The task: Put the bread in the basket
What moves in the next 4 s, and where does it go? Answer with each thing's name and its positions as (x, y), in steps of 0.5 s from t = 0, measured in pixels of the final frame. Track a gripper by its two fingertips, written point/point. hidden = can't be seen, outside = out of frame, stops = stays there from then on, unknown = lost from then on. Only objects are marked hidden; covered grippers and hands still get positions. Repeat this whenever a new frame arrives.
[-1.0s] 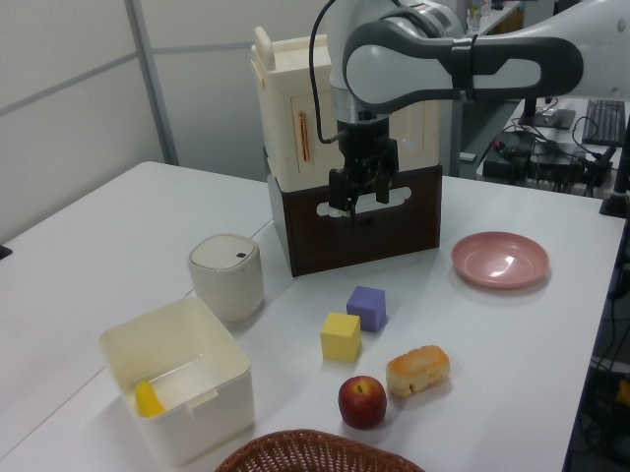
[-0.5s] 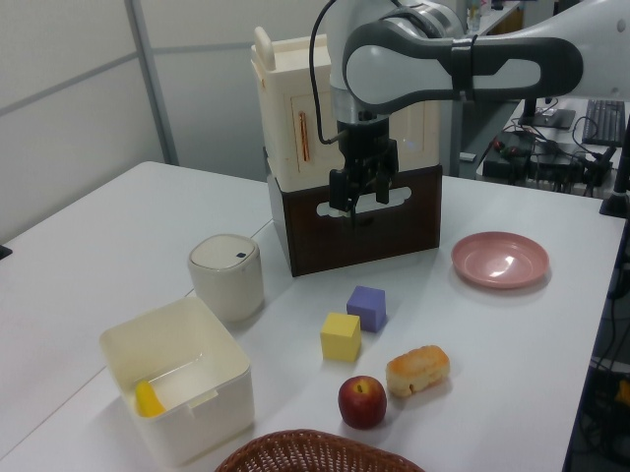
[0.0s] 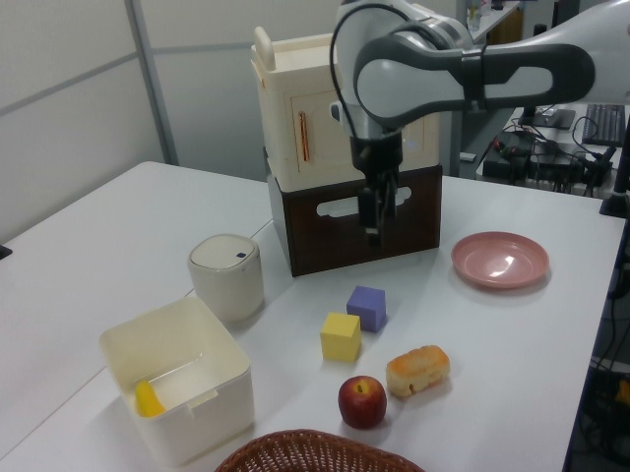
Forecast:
bread roll: (417, 371) (417, 371) (417, 371) (417, 371) (417, 371) (381, 359) (338, 429) hidden hidden
gripper: (390, 216)/(376, 243) (420, 258)/(420, 288) (416, 317)/(423, 349) (419, 344)/(428, 376) (420, 356)/(427, 379) (395, 334)/(400, 349) (338, 394)/(339, 423) (324, 416)/outside (345, 256)/(315, 290)

